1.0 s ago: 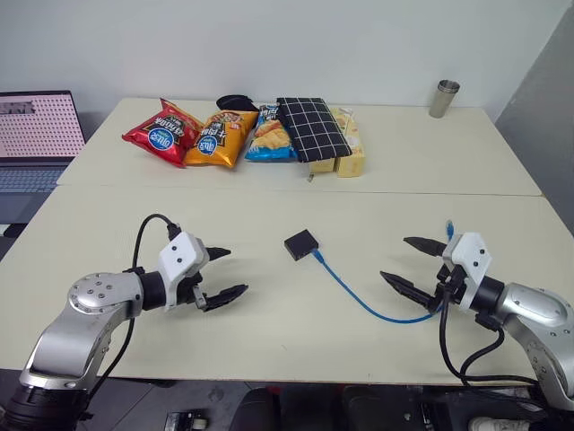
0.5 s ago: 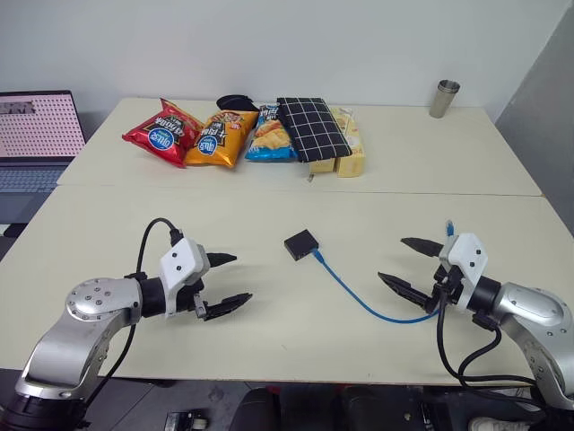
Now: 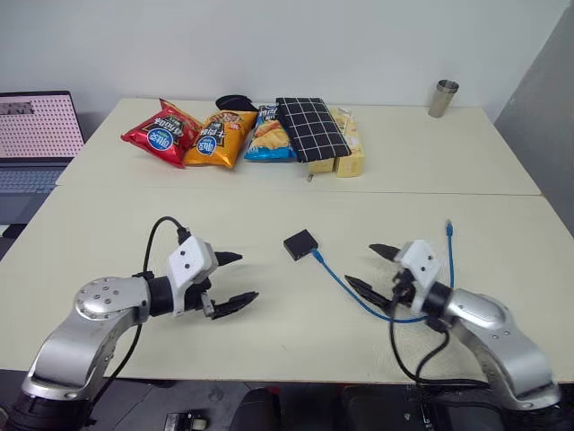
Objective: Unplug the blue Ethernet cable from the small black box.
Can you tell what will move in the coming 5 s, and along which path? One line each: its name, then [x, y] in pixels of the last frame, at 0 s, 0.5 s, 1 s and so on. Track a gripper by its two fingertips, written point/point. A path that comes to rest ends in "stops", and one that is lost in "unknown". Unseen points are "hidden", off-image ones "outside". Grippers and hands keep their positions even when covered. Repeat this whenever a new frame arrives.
small black box: [301, 244] [301, 244] [303, 243] [288, 252] [284, 262] [283, 261] [283, 258] [285, 260] [288, 265] [291, 270] [289, 273]
blue Ethernet cable: [404, 321] [404, 321] [405, 320] [410, 301] [411, 294] [411, 291] [412, 289] [413, 291] [414, 295] stops
left gripper: [243, 257]/[259, 294] [261, 254]/[274, 293] [254, 251]/[270, 286] [270, 237]/[281, 260] [278, 242]/[285, 254] [277, 249]/[282, 259] [279, 256]/[286, 267] [282, 259]/[287, 270] [286, 262]/[288, 274] [289, 266]/[288, 277] [287, 268]/[291, 282]
right gripper: [369, 246]/[344, 276] [331, 247]/[306, 269] [324, 251]/[318, 255] [312, 244]/[312, 251] [307, 246]/[308, 255] [307, 243]/[308, 253] [307, 240]/[309, 250] [309, 243]/[309, 255] [312, 248]/[310, 264] [315, 259]/[311, 277] [310, 260]/[308, 276]

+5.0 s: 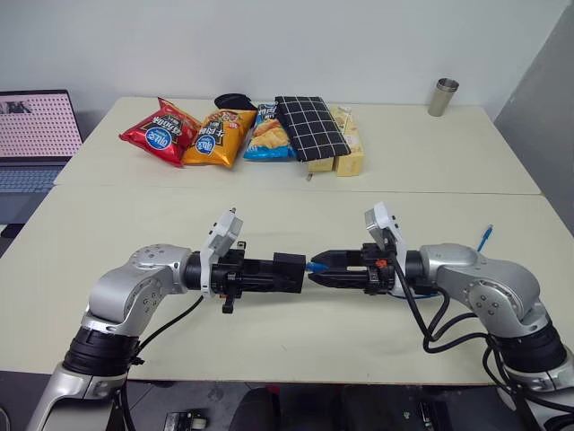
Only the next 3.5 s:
small black box: [289, 273] [288, 277] [290, 277] [291, 277] [290, 277] [281, 270] [262, 237] [250, 207]
blue Ethernet cable: [414, 297] [413, 302] [413, 306] [413, 307] [414, 308] [427, 309] [444, 302] [445, 299]
left gripper: [287, 268]/[291, 282] [286, 272]/[290, 286] [288, 273]/[292, 286] [289, 272]/[292, 286] [288, 272]/[292, 287] [281, 266]/[284, 279] [263, 236]/[268, 245] [250, 207]/[257, 213]
right gripper: [310, 260]/[308, 276] [310, 265]/[308, 274] [312, 265]/[310, 283] [309, 264]/[307, 277] [311, 268]/[309, 275] [333, 252]/[332, 258] [354, 221]/[348, 235] [345, 214]/[331, 241]

